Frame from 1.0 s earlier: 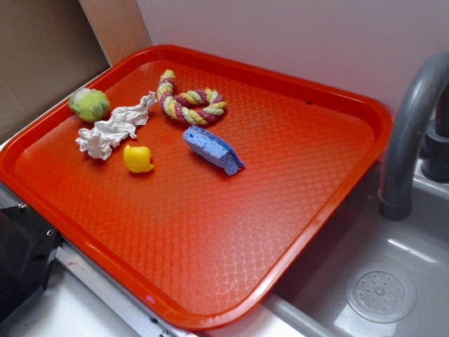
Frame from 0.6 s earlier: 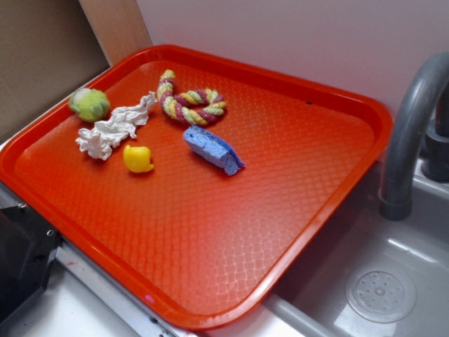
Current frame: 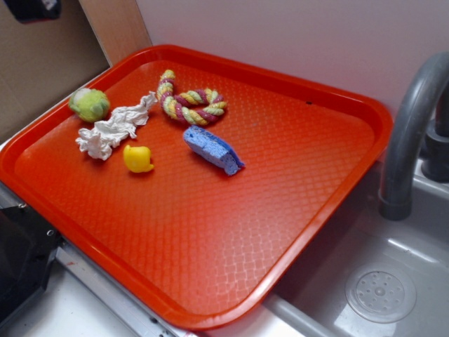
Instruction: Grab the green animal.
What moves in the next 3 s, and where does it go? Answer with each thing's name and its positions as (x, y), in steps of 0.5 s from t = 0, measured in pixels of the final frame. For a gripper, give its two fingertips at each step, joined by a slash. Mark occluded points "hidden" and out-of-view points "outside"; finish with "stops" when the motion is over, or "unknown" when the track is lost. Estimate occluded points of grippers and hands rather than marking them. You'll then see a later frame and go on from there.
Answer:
green plush animal: (89, 105) (89, 105) (89, 105) (91, 105) (89, 106) (79, 89) (71, 36)
robot's right gripper: outside/(47, 9) (19, 52)/(72, 31) (37, 78)/(78, 54) (66, 106)/(104, 86) (79, 115)/(108, 102) (71, 92)/(101, 84) (76, 3)/outside

